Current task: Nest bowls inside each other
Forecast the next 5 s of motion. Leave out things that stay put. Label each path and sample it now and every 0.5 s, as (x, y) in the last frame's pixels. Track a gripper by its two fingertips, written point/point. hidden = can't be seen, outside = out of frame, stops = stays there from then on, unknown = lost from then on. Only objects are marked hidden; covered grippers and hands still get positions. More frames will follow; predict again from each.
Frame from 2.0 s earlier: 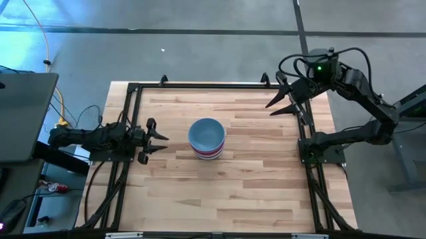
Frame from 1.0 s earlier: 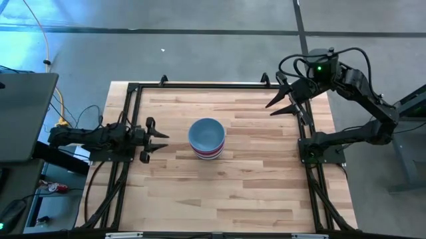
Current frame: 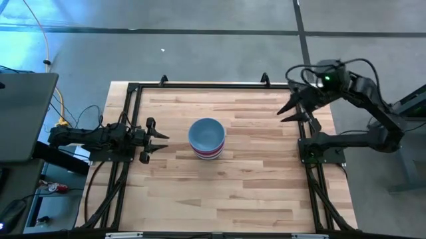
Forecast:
robot's right gripper: (279, 121)/(276, 115) (300, 91)/(302, 86) (310, 72)/(314, 68) (292, 82)/(296, 79) (270, 109)/(271, 105) (258, 136)/(258, 130) (263, 127)/(264, 122) (268, 128)/(269, 122) (272, 129)/(273, 123) (269, 134)/(269, 128) (266, 137)/(266, 132)

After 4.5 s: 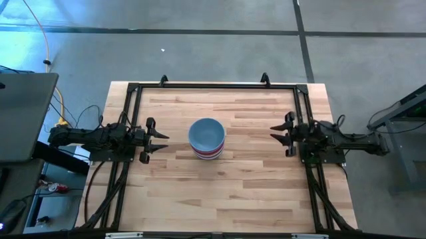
black computer mouse: (11, 215) (11, 215) (11, 215) (11, 215) (11, 215) (11, 215) (11, 215) (11, 215) (11, 215) (8, 215) (3, 214)
robot's right gripper: (269, 134)/(269, 128) (266, 137)/(266, 132) (267, 144)/(266, 139) stops

